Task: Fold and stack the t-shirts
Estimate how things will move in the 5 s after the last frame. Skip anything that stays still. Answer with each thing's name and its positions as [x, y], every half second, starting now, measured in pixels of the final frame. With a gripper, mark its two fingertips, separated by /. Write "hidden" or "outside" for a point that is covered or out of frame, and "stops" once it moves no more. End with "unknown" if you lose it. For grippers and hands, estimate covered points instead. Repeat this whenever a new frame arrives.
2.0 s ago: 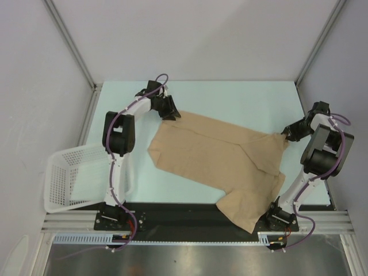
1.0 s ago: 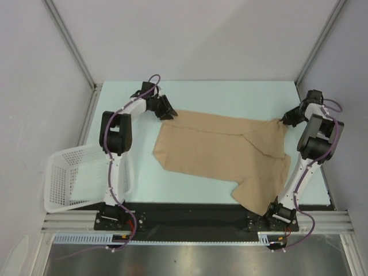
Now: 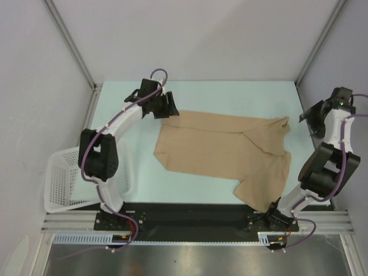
robot's left gripper: [169, 117]/[178, 115] [173, 143]/[181, 143] [172, 144]/[180, 144] [172, 143]/[180, 144] [171, 143]/[180, 143] [170, 142]/[178, 141] [171, 139]/[179, 138] [170, 140]/[178, 139] stops
robot's right gripper: [300, 122]/[310, 135] [261, 147]/[269, 158] [266, 147]/[271, 155] [266, 147]/[266, 147] [268, 150]/[268, 150] [267, 154]/[267, 154] [268, 158]/[268, 158] [253, 141]/[266, 148] [251, 152]/[261, 152] [261, 137]/[273, 137] [249, 146]/[249, 146]

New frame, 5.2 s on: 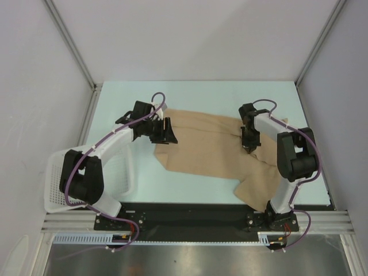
robot's left gripper: [169, 143]/[177, 142] [169, 143]/[177, 142] [168, 143]/[176, 142] [168, 143]/[176, 142] [172, 136]/[180, 135] [174, 122]/[181, 119] [175, 120]/[181, 116] [173, 123]/[178, 118] [173, 123]/[178, 118] [172, 123]/[178, 118] [161, 111]/[172, 106]
robot's right gripper: [249, 152]/[249, 152] [254, 150]/[258, 151] [256, 149]/[256, 149] [246, 150]/[246, 150] [259, 122]/[267, 131] [281, 116]/[289, 124] [283, 117]/[289, 122] [283, 120]/[288, 124] [290, 123]/[290, 123] [292, 125]/[294, 128] [290, 117]/[303, 126]

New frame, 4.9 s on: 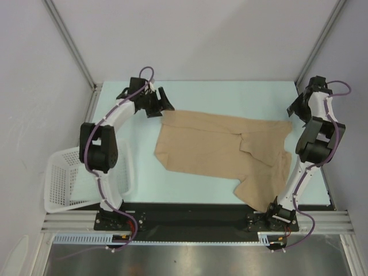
tan t-shirt: [230, 152] [230, 152] [230, 152] [230, 152] [227, 149] [222, 139] stops
robot's left gripper: [162, 115]/[174, 109] [160, 112]/[173, 109] [161, 114]/[172, 111] [164, 114]/[171, 112] [164, 110]/[164, 110] [146, 102]/[157, 97] [148, 110]/[160, 108] [159, 140]/[167, 140] [162, 142]/[169, 141] [159, 147]/[165, 147] [160, 148]/[162, 148]
robot's right gripper: [291, 117]/[304, 126] [285, 126]/[296, 137] [284, 125]/[293, 134] [282, 125]/[288, 130] [278, 122]/[278, 122] [270, 98]/[279, 105] [282, 123]/[296, 133] [244, 144]/[260, 151] [246, 154]/[263, 162] [252, 153]/[268, 162] [252, 156]/[268, 164]

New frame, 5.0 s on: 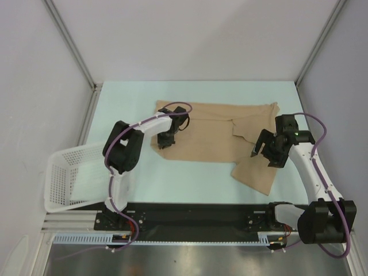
tan t-shirt: [221, 139] [221, 139] [221, 139] [221, 138] [222, 135] [221, 129] [219, 125] [218, 123] stops
robot's left gripper: [160, 148]/[161, 148] [154, 152]/[154, 152] [154, 154]/[154, 154] [154, 153]/[154, 153] [151, 154]/[151, 154] [151, 128]/[151, 128] [152, 123]/[152, 123] [153, 119]/[153, 119] stops
robot's right gripper: [252, 156]/[268, 165] [263, 178]/[270, 185] [268, 178]/[275, 186] [269, 179]/[269, 179] [272, 173]/[272, 173] [274, 140]/[274, 140] [275, 126]/[275, 126] [274, 119]/[274, 119] [272, 119]/[272, 119] [272, 116]/[272, 116] [272, 114]/[272, 114]

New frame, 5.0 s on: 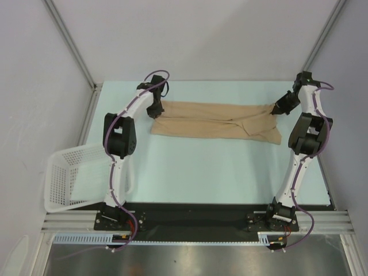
robot's left gripper: [154, 118]/[155, 118] [140, 112]/[157, 109] [151, 133]/[167, 126] [152, 139]/[163, 129] [150, 138]/[160, 130] [153, 131]/[153, 131] [146, 142]/[156, 136] [157, 134]/[166, 131] [172, 129]/[179, 128] stops
robot's right gripper: [272, 114]/[272, 114] [275, 101]/[283, 111] [268, 129]/[277, 142] [269, 136]/[275, 147] [270, 135]/[276, 146] [275, 141]/[275, 141] [279, 140]/[289, 150] [266, 128]/[271, 136] [267, 128]/[270, 133] [266, 130]/[270, 135] [264, 131]/[267, 135]

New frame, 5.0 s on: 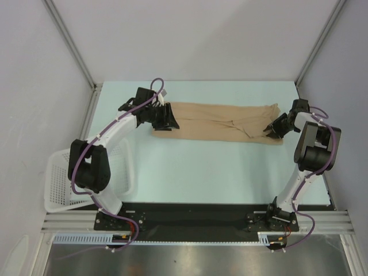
robot's left gripper: [172, 129]/[179, 128] [171, 129]/[178, 127] [168, 129]/[175, 127] [166, 131]/[173, 129] [167, 133]/[174, 130] [168, 133]/[174, 131] [166, 132]/[174, 130] [163, 129]/[172, 127] [158, 131]/[169, 129] [154, 134]/[164, 127] [150, 140]/[158, 133]
robot's right gripper: [264, 131]/[267, 135] [260, 125]/[260, 125] [258, 114]/[258, 114] [255, 109]/[255, 109] [266, 89]/[270, 99] [262, 110]/[263, 111] [267, 113]/[267, 114] [274, 107]/[283, 117] [262, 126]/[269, 141] [260, 129]/[267, 144] [262, 136]/[269, 151]

